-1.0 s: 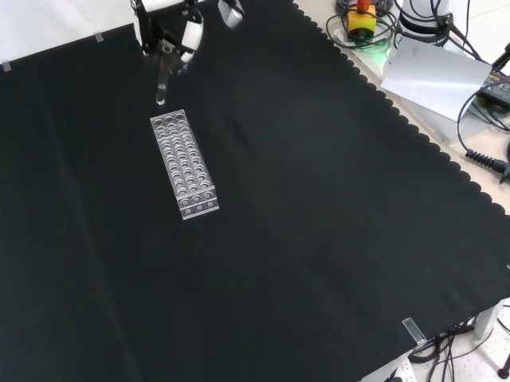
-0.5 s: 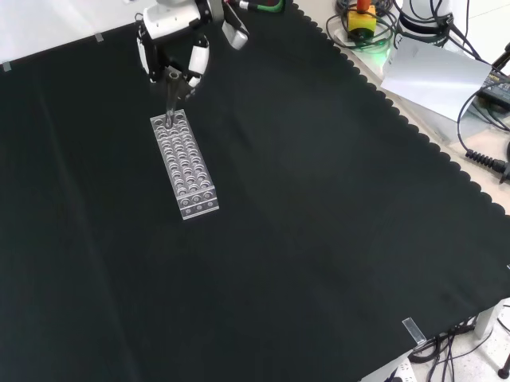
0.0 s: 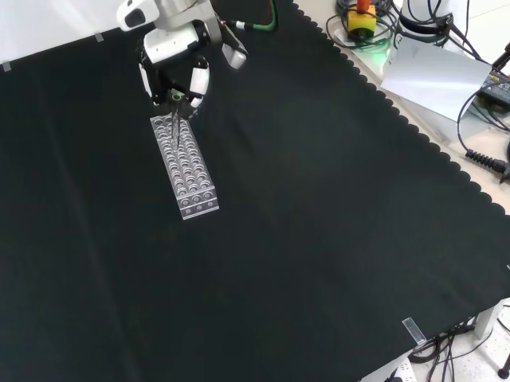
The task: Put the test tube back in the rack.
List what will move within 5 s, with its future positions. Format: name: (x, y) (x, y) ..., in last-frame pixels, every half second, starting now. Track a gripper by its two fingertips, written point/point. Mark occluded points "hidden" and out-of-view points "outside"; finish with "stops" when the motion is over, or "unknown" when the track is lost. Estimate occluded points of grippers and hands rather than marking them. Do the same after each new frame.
clear glass test tube: (176, 122) (178, 138) (181, 143) (182, 150) (183, 150) (187, 154) (188, 158) (188, 161) (188, 165) (191, 174) (193, 177)
black and white robot gripper: (168, 110)/(184, 112) (169, 127)/(186, 128) (170, 132)/(188, 134) (171, 139)/(189, 141) (171, 139)/(189, 141) (175, 142)/(192, 143) (175, 146)/(192, 147) (175, 150)/(192, 151) (175, 154)/(192, 154) (178, 167)/(194, 167) (180, 170)/(197, 169)

